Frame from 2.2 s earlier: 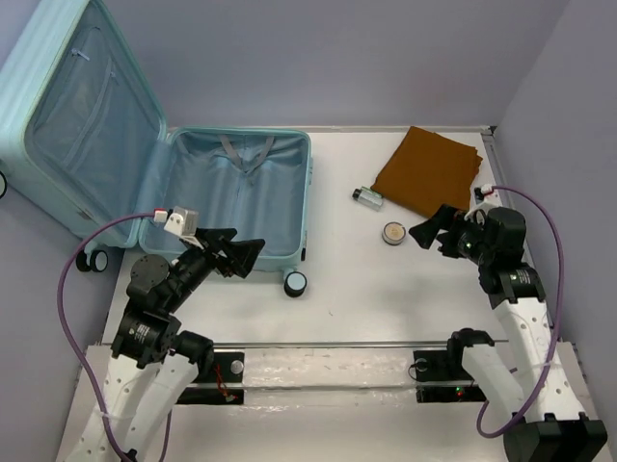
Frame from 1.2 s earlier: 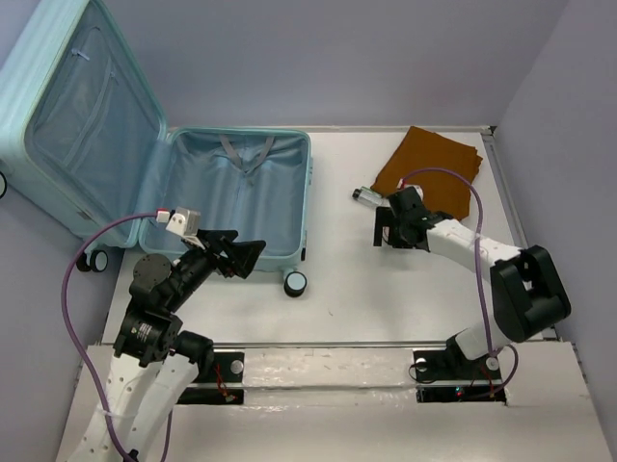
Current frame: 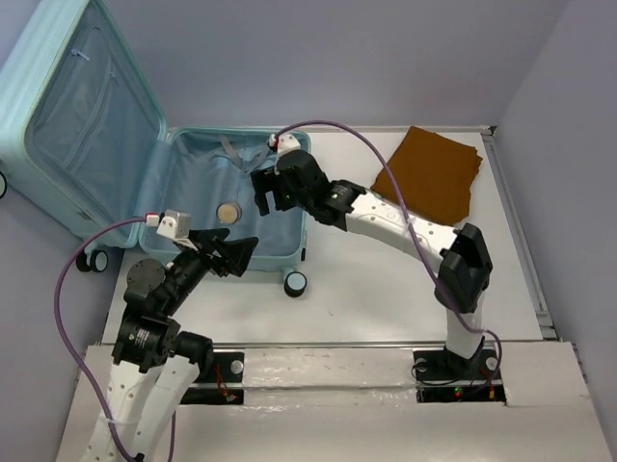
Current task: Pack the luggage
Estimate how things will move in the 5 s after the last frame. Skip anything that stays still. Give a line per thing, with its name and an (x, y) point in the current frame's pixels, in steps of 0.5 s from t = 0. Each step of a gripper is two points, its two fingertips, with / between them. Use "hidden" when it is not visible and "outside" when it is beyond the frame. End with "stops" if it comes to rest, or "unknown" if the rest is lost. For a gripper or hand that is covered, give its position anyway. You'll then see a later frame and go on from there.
round beige cosmetic jar: (228, 213) (237, 223) stops
clear bottle with black cap: hidden hidden (365, 201) (356, 201) (341, 196) hidden (178, 248) stops
robot's right gripper: (259, 195)/(290, 184) (360, 196)/(382, 194) (358, 198)/(378, 190) (358, 215)/(369, 209) (325, 192)/(338, 187) (305, 208)/(315, 206) (316, 230)/(326, 230) (303, 243)/(310, 243) (317, 243)/(322, 243) (327, 243)/(335, 242) (351, 181)/(367, 176)

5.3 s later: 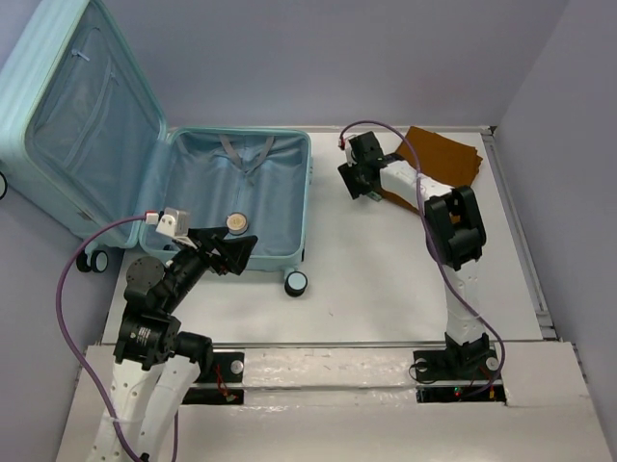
small green tube: (371, 193) (368, 199) (346, 205) (268, 195) hidden hidden hidden hidden hidden (235, 239) (235, 239)
robot's right gripper: (357, 193)/(372, 185) (361, 196)/(369, 192) (355, 196)/(359, 195) (258, 186)/(279, 181) (339, 215)/(341, 215) (318, 241)/(339, 235) (310, 257)/(331, 242) (298, 265)/(319, 246) (301, 244)/(327, 236) (317, 239)/(336, 236) (330, 240)/(333, 240)

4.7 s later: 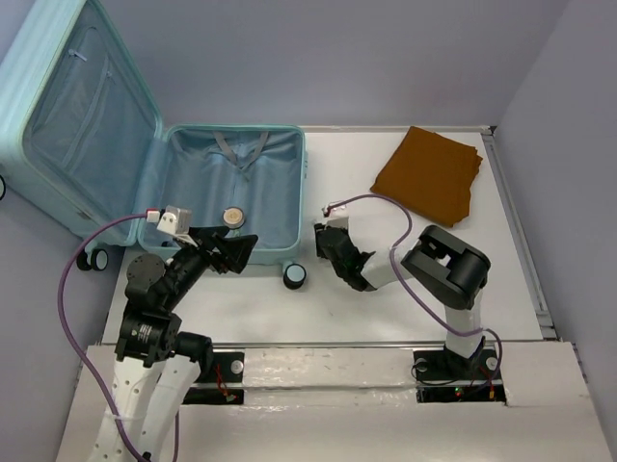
folded brown cloth: (429, 175) (429, 175) (429, 175) (430, 175) (428, 180) (411, 203) (400, 217) (400, 217) (398, 217) (395, 217) (392, 216)
thin black and silver cosmetic stick: hidden (325, 211) (268, 221) (232, 228) (232, 228) hidden (232, 228) (232, 228) hidden hidden hidden
robot's left gripper: (229, 226)/(256, 233) (230, 226)/(256, 234) (227, 225)/(254, 233) (227, 226)/(254, 235) (228, 227)/(255, 236) (249, 225)/(270, 239) (301, 229)/(316, 235) (342, 246)/(371, 252) (348, 235)/(375, 237) (358, 234)/(360, 234) (353, 233)/(355, 233)
robot's right gripper: (319, 238)/(332, 236) (346, 243)/(350, 242) (261, 193)/(289, 181) (383, 181)/(406, 181) (388, 197)/(392, 196) (362, 253)/(383, 251) (390, 203)/(422, 208) (425, 196)/(455, 206) (414, 208)/(444, 216) (439, 207)/(466, 223) (411, 210)/(429, 226)

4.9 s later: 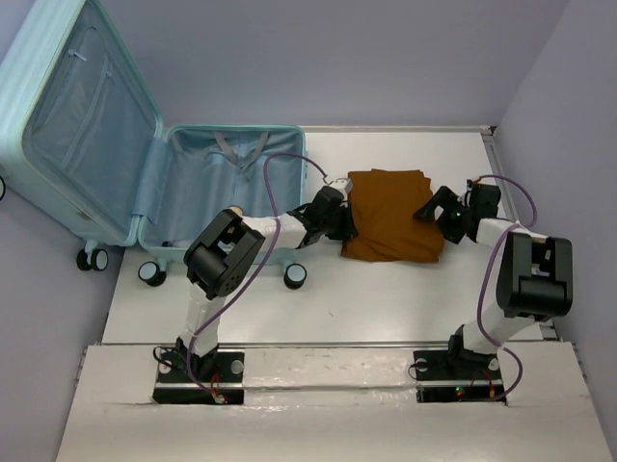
folded brown cloth: (392, 217) (389, 215) (387, 215) (383, 214) (378, 211) (356, 193) (266, 191) (236, 192) stops
robot's left gripper: (353, 233)/(355, 233) (351, 233)/(354, 234) (350, 234)/(352, 234) (347, 235)/(349, 235) (341, 238)/(343, 239) (328, 209)/(330, 209) (216, 168)/(221, 166) (117, 176)/(152, 154) (95, 237)/(121, 211) (55, 224)/(76, 197) (59, 200)/(65, 194)
robot's right gripper: (414, 214)/(434, 230) (411, 200)/(427, 216) (415, 196)/(435, 212) (395, 195)/(407, 205) (392, 200)/(395, 203) (385, 168)/(388, 170) (282, 131)/(285, 133) (247, 165)/(266, 168) (257, 160)/(273, 154) (278, 199)/(296, 191) (286, 200)/(307, 195)

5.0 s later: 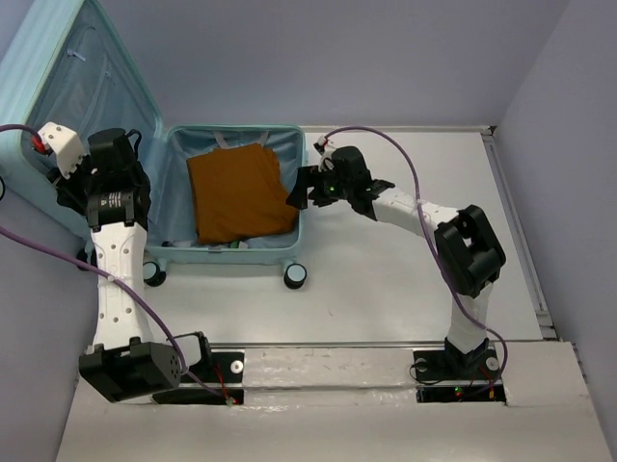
light blue suitcase: (150, 153) (168, 151) (216, 168) (248, 200) (286, 205) (284, 205) (283, 205) (282, 201) (245, 193) (207, 178) (207, 178)
robot's left gripper: (60, 199)/(63, 195) (87, 194)/(87, 194) (215, 204)/(217, 204) (229, 193)/(275, 194) (180, 117)/(220, 102) (191, 99)/(216, 86) (203, 94)/(226, 85) (220, 120)/(237, 114) (216, 171)/(235, 166) (236, 213)/(262, 208) (178, 175)/(211, 163)
robot's right gripper: (287, 201)/(308, 196) (301, 202)/(304, 202) (304, 200)/(307, 200) (334, 207)/(338, 207) (363, 167)/(388, 172) (311, 208)/(312, 207) (317, 295)/(318, 294) (344, 243)/(345, 243) (311, 161)/(316, 160) (294, 139)/(317, 138) (306, 197)/(327, 184)

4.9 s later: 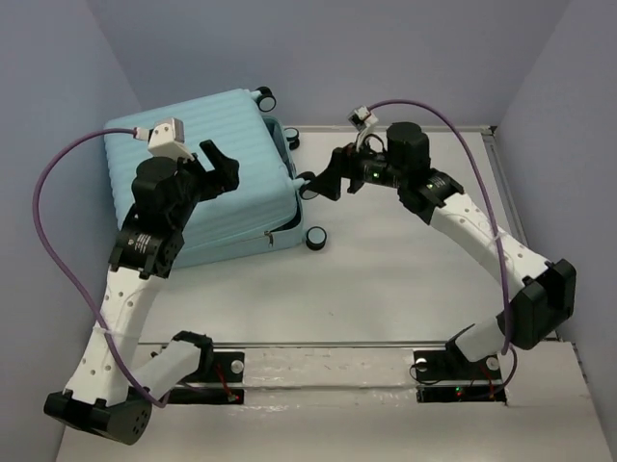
light blue suitcase: (207, 178) (207, 178) (207, 177) (246, 180) (286, 181) stops
robot's left gripper: (204, 170)/(235, 162) (138, 190)/(173, 172) (116, 217)/(152, 194) (140, 206)/(176, 188) (170, 141)/(201, 125) (162, 130)/(181, 113) (191, 173)/(206, 157) (184, 204)/(197, 183) (144, 152)/(168, 130) (232, 240)/(254, 235) (278, 257)/(298, 255)
robot's right gripper: (309, 181)/(329, 168) (301, 199)/(322, 185) (299, 202)/(311, 191) (364, 188)/(381, 181) (399, 156)/(401, 155) (358, 230)/(359, 230) (351, 208)/(351, 208) (361, 191)/(371, 191) (349, 238)/(356, 232) (343, 240)/(348, 234) (340, 236)/(342, 233)

